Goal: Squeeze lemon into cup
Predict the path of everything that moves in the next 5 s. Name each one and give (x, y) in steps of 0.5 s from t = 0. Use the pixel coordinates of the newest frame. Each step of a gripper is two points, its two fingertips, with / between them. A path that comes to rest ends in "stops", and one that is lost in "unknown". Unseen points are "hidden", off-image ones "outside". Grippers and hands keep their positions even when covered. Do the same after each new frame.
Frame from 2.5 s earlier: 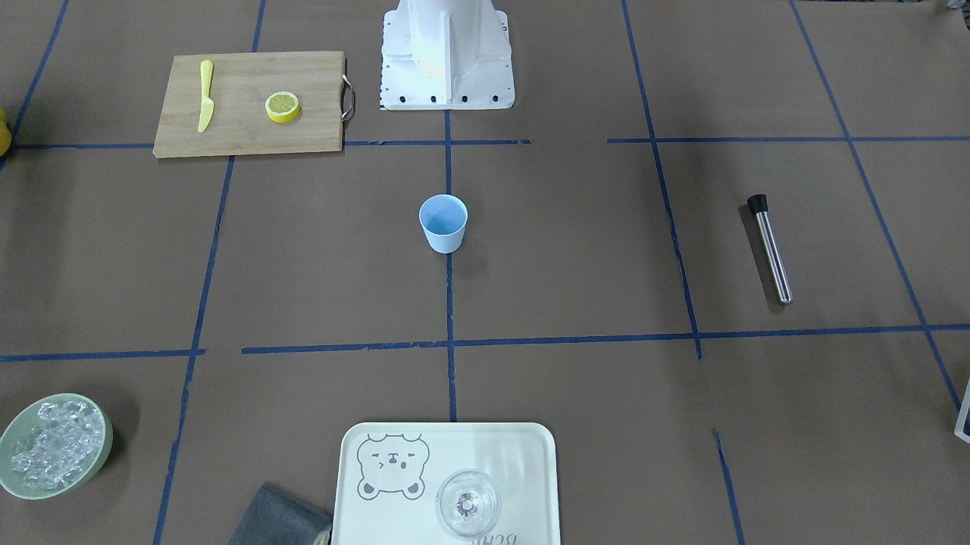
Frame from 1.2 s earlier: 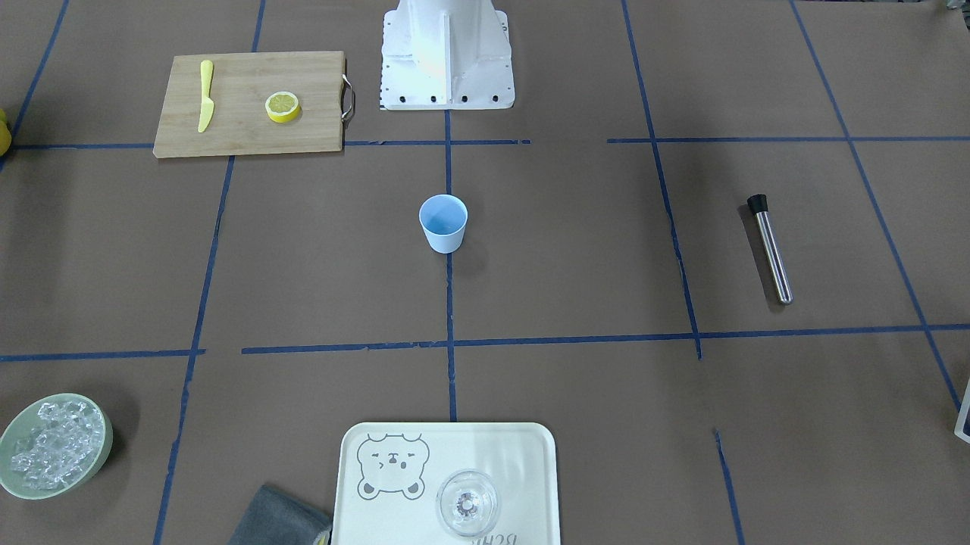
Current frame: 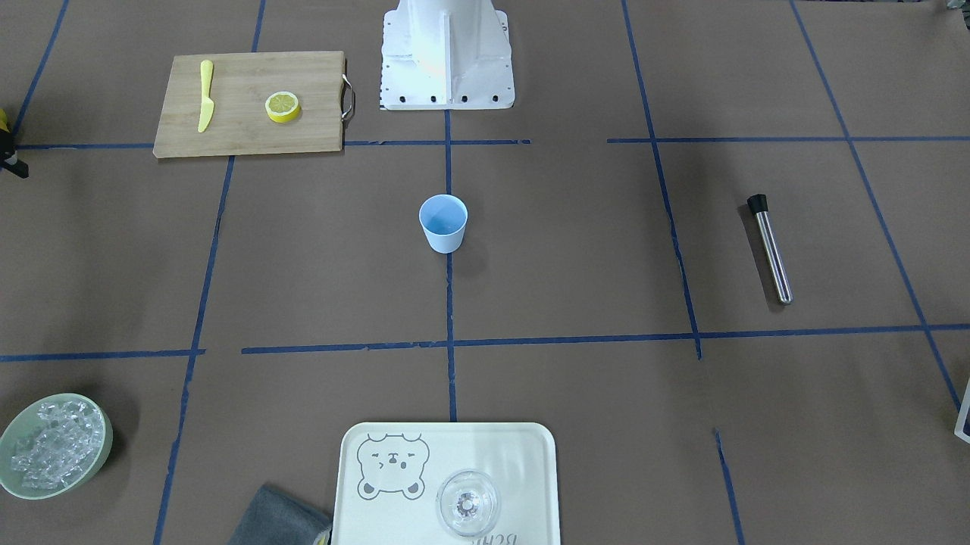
robot's left gripper: outside outside outside outside/(968, 201) outside/(965, 199) outside/(965, 198) outside/(964, 195) stops
robot's right gripper: (26, 173)/outside (136, 167)/(80, 184) (266, 122)/(216, 131) (300, 96)/(254, 100) (299, 101)/(253, 104) (301, 103)/(256, 106) (307, 108)/(264, 110) (303, 112)/(269, 113) (297, 118)/(267, 119) (294, 115)/(265, 116) (290, 105)/(260, 107)

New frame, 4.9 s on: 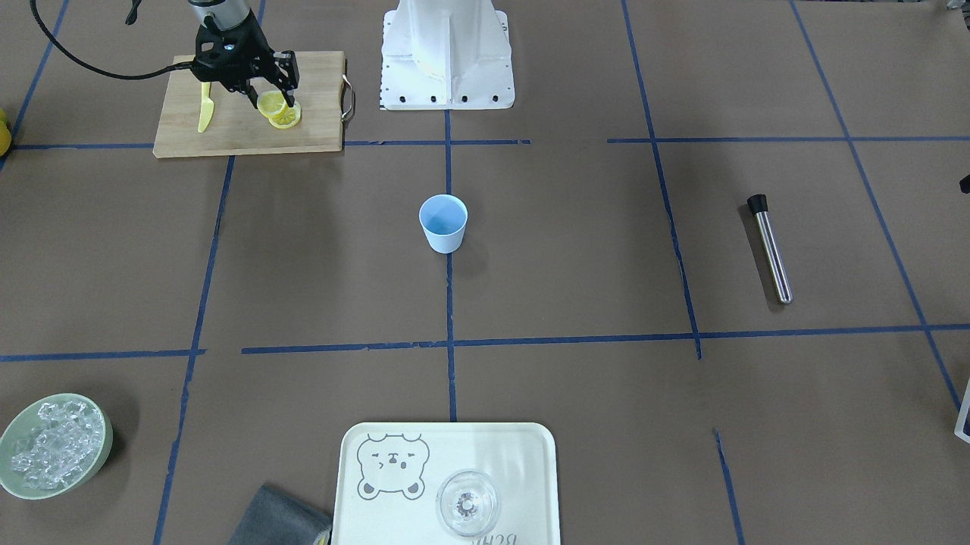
lemon slice: (271, 103) (288, 108) (334, 142) (387, 175) (424, 199) (436, 215) (443, 224) stops
robot's left gripper: outside/(963, 190) outside/(961, 185) outside/(959, 183) outside/(959, 182) outside/(959, 182) outside/(959, 182) outside/(957, 182) (908, 222)/(858, 203) (828, 261)/(780, 254) (805, 281)/(763, 278) (792, 280)/(755, 278)
robot's right gripper: (290, 105)/(260, 107) (306, 110)/(276, 113) (358, 150)/(326, 151) (418, 191)/(384, 190) (442, 203)/(405, 200) (449, 208)/(412, 205) (453, 210)/(411, 206) (408, 214)/(355, 209) (281, 232)/(224, 228) (246, 234)/(190, 231) (246, 235)/(190, 232)

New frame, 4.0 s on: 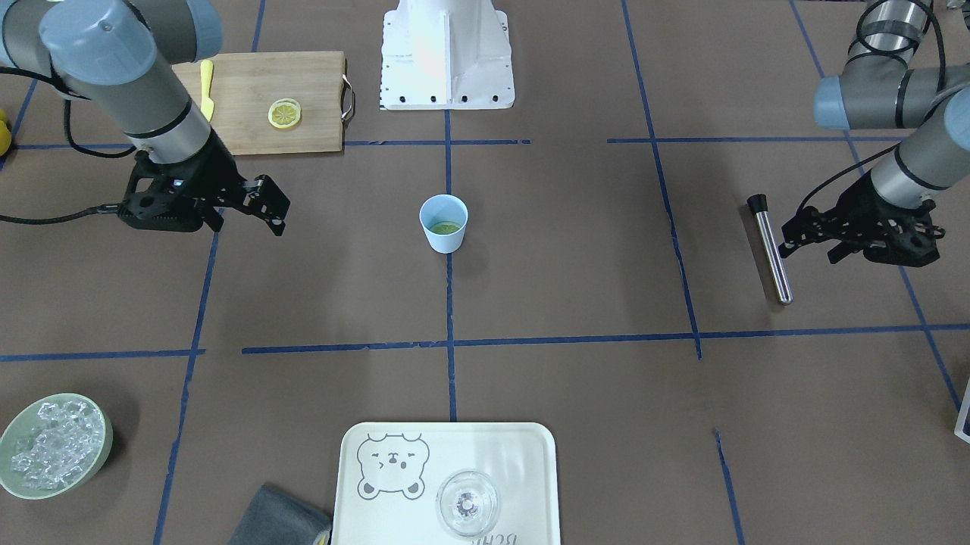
steel muddler with black tip: (770, 248) (770, 248) (770, 248) (759, 245) (737, 240) (709, 233) (565, 193) (439, 160) (437, 170) (438, 185) (439, 200)
robot's left gripper: (829, 260)/(781, 253) (805, 280)/(764, 278) (793, 280)/(755, 278) (781, 280)/(757, 279) (766, 280)/(751, 278) (715, 264)/(699, 260) (536, 211)/(521, 200) (438, 167)/(422, 152) (441, 166)/(423, 154) (451, 179)/(432, 170) (440, 192)/(422, 184)
robot's right gripper: (283, 232)/(227, 228) (246, 234)/(190, 231) (246, 235)/(190, 232) (247, 235)/(191, 232) (245, 237)/(190, 234) (245, 235)/(189, 233) (216, 238)/(159, 235) (181, 240)/(124, 236) (174, 242)/(117, 237) stops

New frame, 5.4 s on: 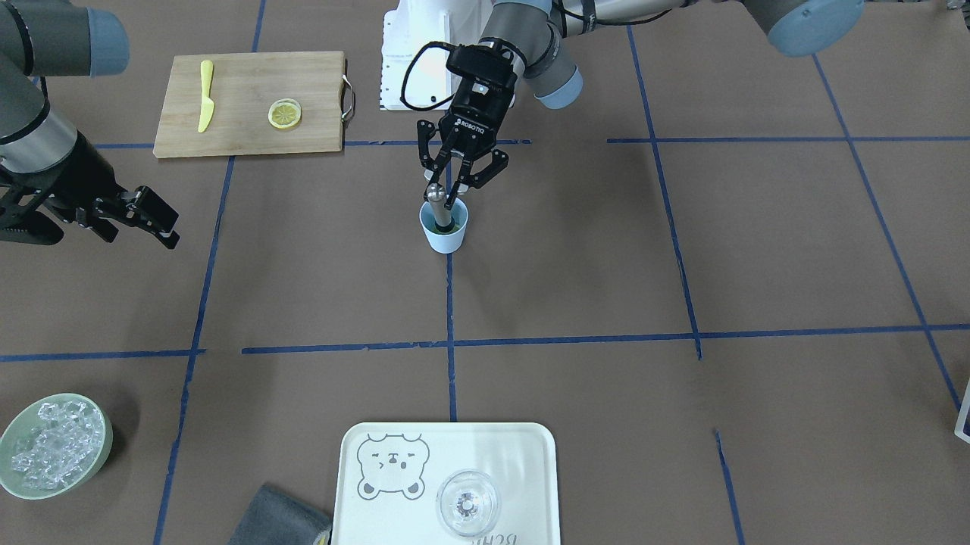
steel muddler with black tip: (440, 210) (436, 205) (431, 200) (427, 195) (473, 211) (520, 228) (618, 260) (729, 297) (773, 278) (781, 269) (783, 266)
robot's left gripper: (443, 205)/(426, 197) (446, 213)/(429, 206) (445, 213)/(428, 206) (427, 189)/(409, 182) (416, 147)/(397, 139) (510, 208)/(490, 202) (632, 285)/(612, 277) (736, 320)/(715, 313) (791, 305)/(772, 301) (791, 305)/(774, 304) (793, 295)/(777, 296)

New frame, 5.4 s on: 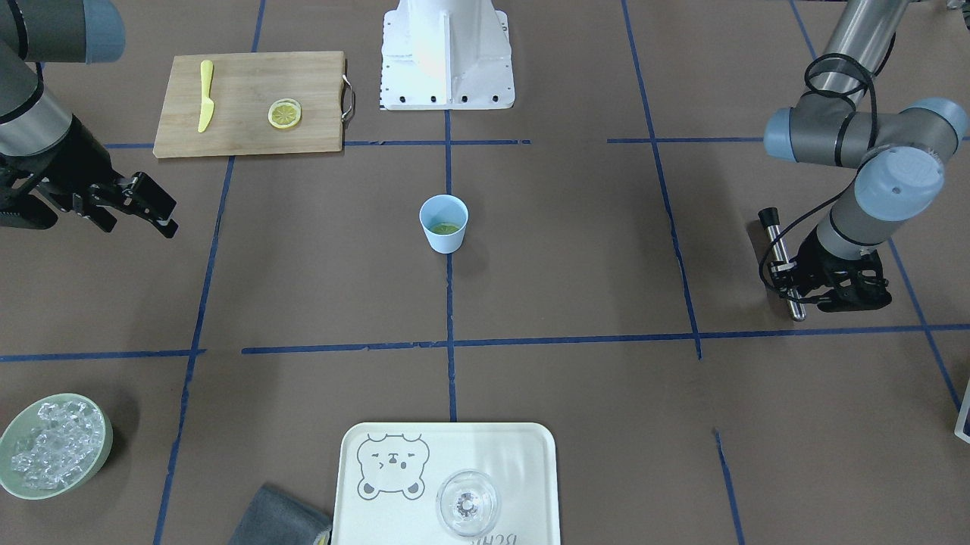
robot's left gripper: (796, 294)/(780, 295) (795, 294)/(779, 295) (795, 294)/(777, 295) (799, 293)/(773, 294) (855, 289)/(799, 286) outside/(912, 262) outside outside outside outside outside
robot's right gripper: (171, 233)/(114, 228) (172, 233)/(115, 228) (171, 233)/(115, 228) (172, 233)/(115, 228) (105, 241)/(48, 234) outside outside outside stops

